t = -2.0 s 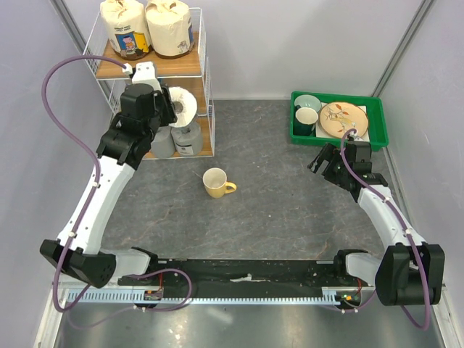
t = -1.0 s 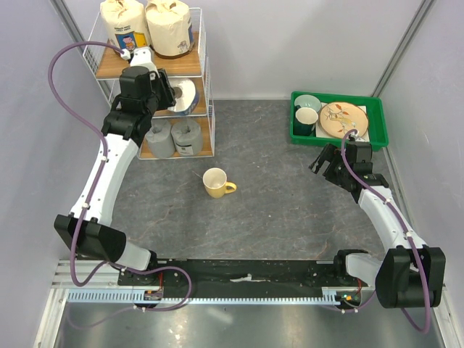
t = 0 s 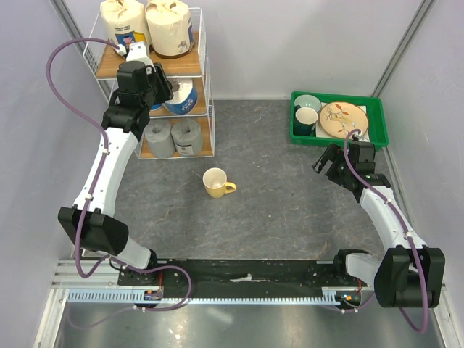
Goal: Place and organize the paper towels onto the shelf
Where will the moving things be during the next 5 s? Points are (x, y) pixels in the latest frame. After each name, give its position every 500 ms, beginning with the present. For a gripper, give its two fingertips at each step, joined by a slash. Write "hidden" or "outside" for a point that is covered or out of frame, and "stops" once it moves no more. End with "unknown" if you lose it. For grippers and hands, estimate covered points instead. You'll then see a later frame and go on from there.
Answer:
robot's left gripper: (158, 87)/(170, 85) (152, 88)/(171, 84) (145, 79)/(164, 73) (162, 107)/(180, 103) (166, 113)/(184, 109) (170, 114)/(188, 109) (168, 109)/(187, 104) (168, 104)/(186, 99) (168, 101)/(186, 96) stops

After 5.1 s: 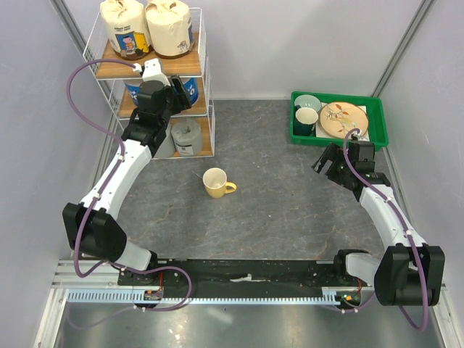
robot's left gripper: (169, 97)/(187, 92) (170, 98)/(189, 94) (167, 111)/(186, 110) (170, 164)/(189, 162) (170, 165)/(190, 164) (165, 161)/(186, 159) (163, 152)/(183, 151) (167, 150)/(186, 150) (168, 149)/(187, 149) (168, 148)/(186, 148) (168, 145)/(186, 144)

